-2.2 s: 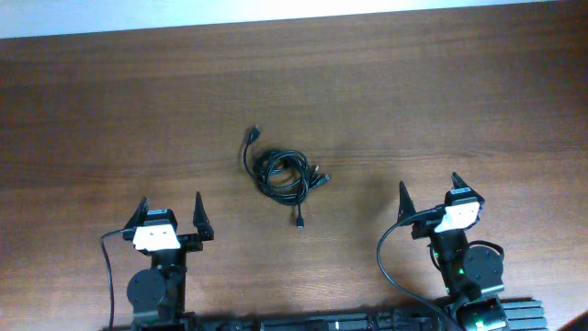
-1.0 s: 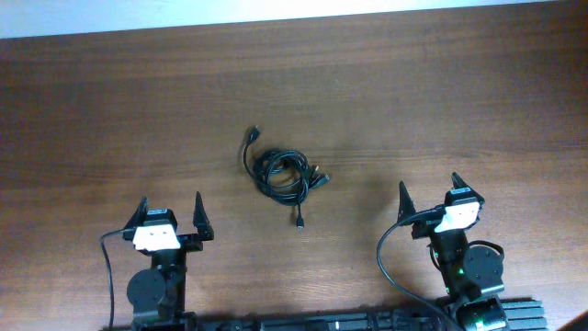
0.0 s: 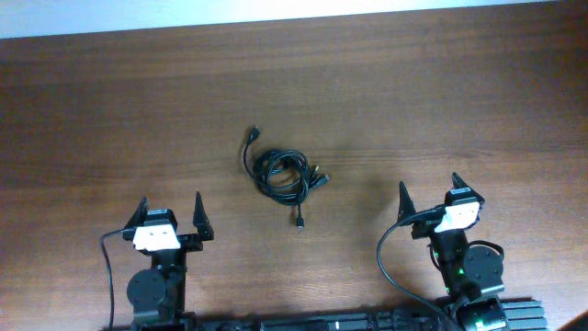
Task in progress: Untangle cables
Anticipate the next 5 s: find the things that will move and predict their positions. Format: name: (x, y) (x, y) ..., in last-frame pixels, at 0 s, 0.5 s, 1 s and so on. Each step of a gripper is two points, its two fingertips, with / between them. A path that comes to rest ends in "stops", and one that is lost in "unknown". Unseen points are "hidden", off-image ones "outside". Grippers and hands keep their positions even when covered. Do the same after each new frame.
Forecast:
black cable bundle: (283, 175) (283, 175) (283, 175) (283, 175) (283, 175) (283, 175) (283, 175) (283, 175) (286, 174) (291, 174) (295, 173)
robot's left gripper: (148, 199)/(197, 194) (148, 198)/(197, 193) (149, 199)/(198, 194) (137, 190)/(190, 185) (149, 170)/(202, 171) (185, 157)/(234, 163) (219, 149)/(263, 158) (214, 153)/(260, 152) (224, 170)/(267, 165) (228, 178)/(269, 173) (232, 178)/(274, 173)

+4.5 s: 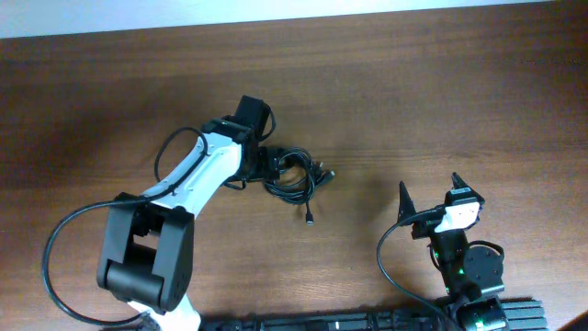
black cable bundle: (291, 174) (295, 173) (298, 173) (298, 173) (298, 173) (294, 177) (291, 178) (299, 145) (310, 109) (324, 106) (339, 116)
robot's left gripper: (228, 178)/(269, 173) (232, 178)/(274, 173) (248, 173)/(291, 168) (250, 178)/(292, 172) (250, 189)/(290, 183) (262, 186)/(281, 183) (269, 184)/(272, 183) (275, 145)/(278, 144) (280, 110)/(284, 109) (305, 104)/(309, 103) (316, 108)/(320, 110)
robot's right gripper: (402, 183)/(450, 175) (402, 183)/(450, 175) (402, 183)/(450, 175) (402, 183)/(450, 175) (402, 183)/(450, 175) (402, 183)/(450, 175) (402, 183)/(450, 175) (402, 183)/(450, 175) (403, 181)/(452, 172) (396, 186)/(443, 170) (391, 171)/(439, 150)

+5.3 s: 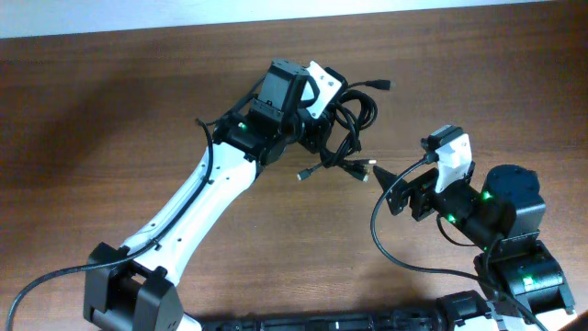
black cable bundle: (347, 128) (350, 126) (362, 132) (359, 116) (361, 107) (371, 112) stops
robot's left gripper: (330, 116)/(333, 118) (334, 115)/(337, 117) (350, 126)/(353, 129) (330, 111)/(334, 111) (345, 122)/(348, 119) (364, 134)/(367, 132) (360, 131)/(363, 130) (355, 129)/(357, 129) (359, 134)/(360, 134) (365, 140)/(366, 140) (356, 130)/(358, 132)
robot's right gripper: (375, 169)/(417, 142) (367, 173)/(406, 143) (367, 171)/(406, 142) (367, 169)/(406, 142) (374, 153)/(415, 139) (382, 152)/(426, 143) (383, 154)/(427, 145) (385, 153)/(430, 146) (394, 135)/(441, 132) (397, 122)/(445, 119) (388, 125)/(434, 118)

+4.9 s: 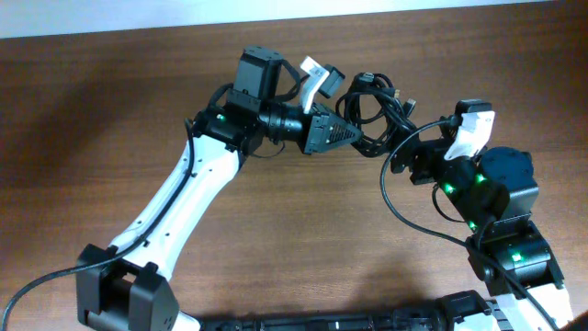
black cable bundle: (375, 112) (363, 102) (352, 92) (363, 98) (371, 108) (378, 114) (381, 120) (378, 125) (370, 126) (381, 120) (390, 108)
robot's left gripper: (360, 134)/(361, 135) (343, 117)/(345, 119) (331, 105)/(334, 105) (343, 114)/(345, 114) (351, 124)/(353, 125) (357, 134)/(359, 135) (361, 142)/(362, 144) (357, 136)/(358, 138) (355, 128)/(356, 131) (377, 123)/(378, 125) (389, 92)/(391, 95)
robot's right gripper: (392, 124)/(438, 119) (370, 133)/(412, 112) (375, 141)/(419, 125) (386, 140)/(433, 129) (393, 139)/(441, 130) (407, 128)/(459, 124) (412, 122)/(465, 119) (383, 131)/(430, 111) (365, 142)/(406, 109) (365, 140)/(406, 106) (361, 145)/(399, 108)

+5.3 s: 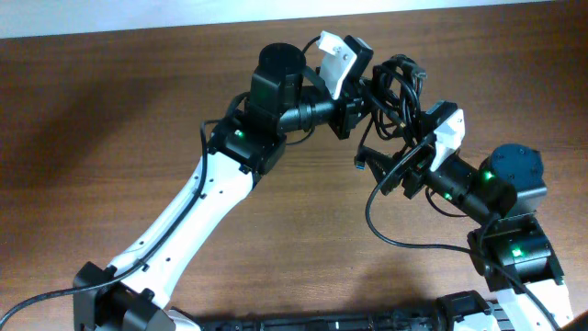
black cable bundle: (395, 101) (351, 76) (348, 78) (358, 86) (364, 96) (366, 104) (367, 111) (373, 125) (385, 125) (397, 124) (379, 97)
robot's left gripper: (386, 90)/(388, 92) (327, 79)/(330, 80) (320, 82)/(323, 83) (336, 95)/(339, 96) (341, 109)/(344, 110) (347, 116)/(349, 118) (347, 116)/(349, 118) (358, 117)/(360, 119) (376, 117)/(378, 119) (387, 106)/(389, 109) (381, 97)/(383, 99)
robot's right gripper: (361, 147)/(399, 113) (366, 145)/(407, 116) (374, 133)/(420, 108) (381, 126)/(429, 105) (394, 113)/(447, 97) (390, 114)/(441, 95) (376, 126)/(424, 98) (356, 151)/(393, 104) (353, 157)/(387, 106) (353, 158)/(386, 108) (351, 161)/(382, 113)

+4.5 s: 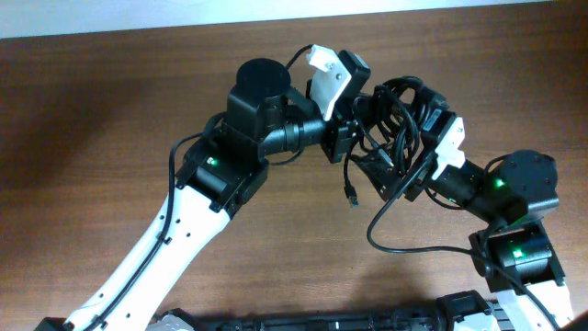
black cable bundle: (397, 124) (379, 97) (361, 70) (355, 57) (367, 65) (378, 72) (383, 75) (383, 75) (382, 72) (376, 60) (355, 49)
robot's left gripper: (387, 106)/(389, 109) (381, 97)/(383, 99) (313, 63)/(317, 63) (340, 65)/(343, 65) (351, 70)/(354, 70) (361, 78)/(364, 79) (363, 82)/(366, 84) (364, 86)/(366, 88) (363, 77)/(365, 77) (361, 74)/(363, 74) (334, 57)/(336, 57)
robot's right gripper: (353, 158)/(386, 108) (351, 161)/(382, 113) (353, 155)/(388, 110) (347, 176)/(373, 117) (353, 154)/(388, 102) (356, 147)/(395, 97) (363, 138)/(384, 108) (374, 121)/(375, 121) (372, 126)/(372, 126) (368, 135)/(373, 127) (352, 160)/(385, 110)

